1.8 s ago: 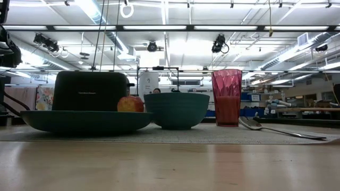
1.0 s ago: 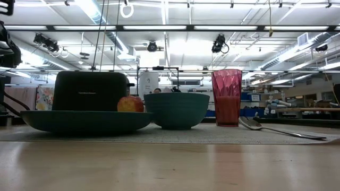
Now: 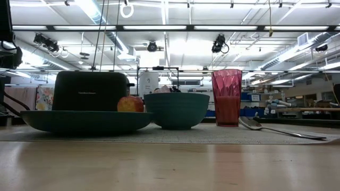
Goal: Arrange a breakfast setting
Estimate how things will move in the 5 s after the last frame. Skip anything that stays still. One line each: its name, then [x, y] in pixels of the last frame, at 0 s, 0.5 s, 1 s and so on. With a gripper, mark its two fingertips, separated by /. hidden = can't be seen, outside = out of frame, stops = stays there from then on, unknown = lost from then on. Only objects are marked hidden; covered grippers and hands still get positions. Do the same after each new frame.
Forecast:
robot's left gripper: outside outside outside [89, 5]/[89, 5] [86, 10]/[85, 8] [78, 16]/[76, 14] [82, 33]/[80, 31] [83, 41]/[81, 40] stops
robot's right gripper: outside outside outside outside [264, 2]/[262, 6] [269, 17]/[268, 20] [269, 28]/[267, 31] [275, 32]/[272, 35] [264, 54]/[262, 56] [264, 59]/[263, 61] [264, 59]/[262, 61]

